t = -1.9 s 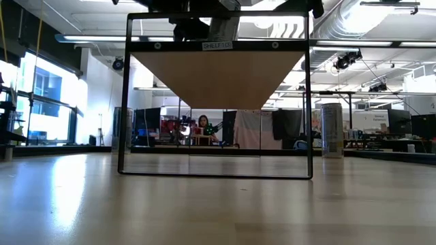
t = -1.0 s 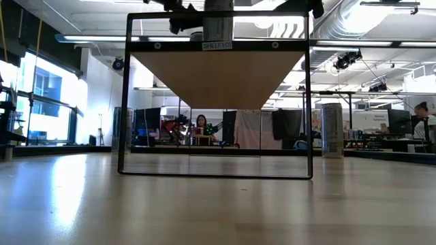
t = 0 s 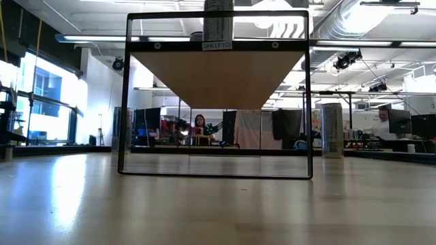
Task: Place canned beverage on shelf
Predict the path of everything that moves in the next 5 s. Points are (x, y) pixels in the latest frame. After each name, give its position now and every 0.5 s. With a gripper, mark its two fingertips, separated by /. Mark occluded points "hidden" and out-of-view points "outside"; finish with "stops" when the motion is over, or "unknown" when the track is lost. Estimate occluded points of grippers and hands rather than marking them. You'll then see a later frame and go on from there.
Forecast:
slim silver beverage can: (218, 31) (218, 31) (218, 31) (218, 31) (217, 32) (217, 32) (218, 32) (227, 28) (244, 20) (231, 24) (228, 27)
robot's right gripper: outside outside outside/(246, 5) outside/(236, 14) (192, 11)/(232, 24) (196, 21)/(233, 31) (202, 25)/(229, 31) (218, 23)/(240, 25) (230, 2)/(250, 4) outside/(238, 1) (192, 6)/(208, 13)

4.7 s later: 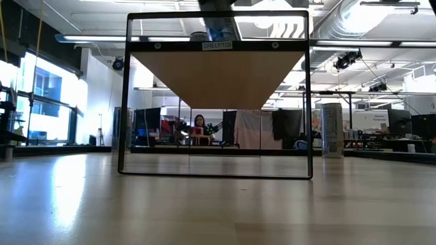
slim silver beverage can: (222, 27) (231, 27) (240, 28) (253, 27) (251, 30) (246, 35) (240, 40) stops
robot's right gripper: (205, 3)/(223, 7) (194, 8)/(209, 14) (224, 16)/(231, 22) outside/(258, 10) (240, 13)/(246, 27) (233, 21)/(240, 34) (232, 20)/(241, 36) (233, 21)/(242, 37) (233, 22)/(242, 38) (232, 22)/(244, 43) (256, 22)/(264, 43)

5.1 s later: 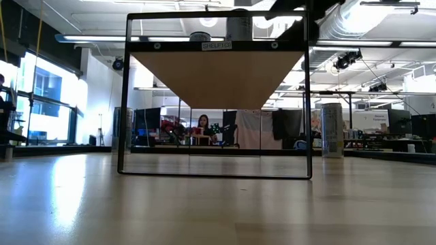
robot's right gripper: (264, 20)/(272, 43) outside/(279, 39) (245, 14)/(271, 44) (215, 20)/(251, 33) (218, 37)/(253, 46) (220, 52)/(253, 57) (219, 51)/(252, 57) (219, 47)/(252, 53) (225, 48)/(247, 52) (224, 48)/(246, 52) (212, 38)/(233, 42)

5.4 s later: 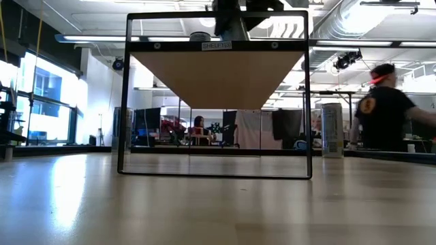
slim silver beverage can: (237, 37) (252, 35) (256, 35) (249, 43) (244, 46) stops
robot's right gripper: (218, 35)/(235, 39) (240, 19)/(253, 32) (244, 23)/(252, 37) (238, 39)/(247, 50) (231, 47)/(242, 58) (232, 48)/(243, 59) (231, 47)/(242, 59) (229, 46)/(243, 60) (244, 48)/(256, 61) (268, 45)/(279, 67) (272, 28)/(281, 64)

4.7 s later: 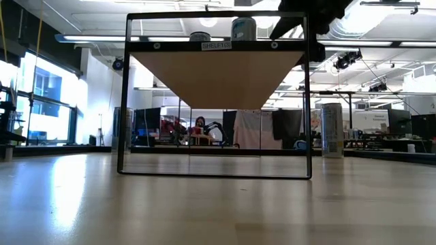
slim silver beverage can: (243, 48) (243, 48) (243, 48) (243, 48) (241, 48) (239, 48) (236, 48) (234, 49) (232, 51) stops
robot's right gripper: (272, 40)/(281, 69) (273, 25)/(282, 62) (276, 47)/(276, 48) (261, 53)/(262, 53) (255, 56)/(255, 56) (251, 51)/(251, 51) (248, 46)/(248, 46) (236, 47)/(236, 47) (235, 51)/(235, 51) (234, 45)/(234, 45) (249, 58)/(249, 58)

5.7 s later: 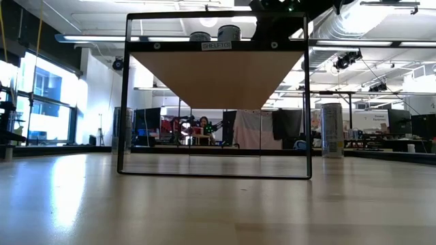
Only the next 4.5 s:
robot's right gripper: (242, 55)/(242, 55) (240, 54)/(240, 54) (237, 48)/(237, 48) (221, 55)/(221, 55) (224, 60)/(224, 60) (224, 60)/(224, 60) (233, 59)/(233, 59) (242, 64)/(242, 64) (237, 59)/(237, 59) (236, 57)/(236, 57)

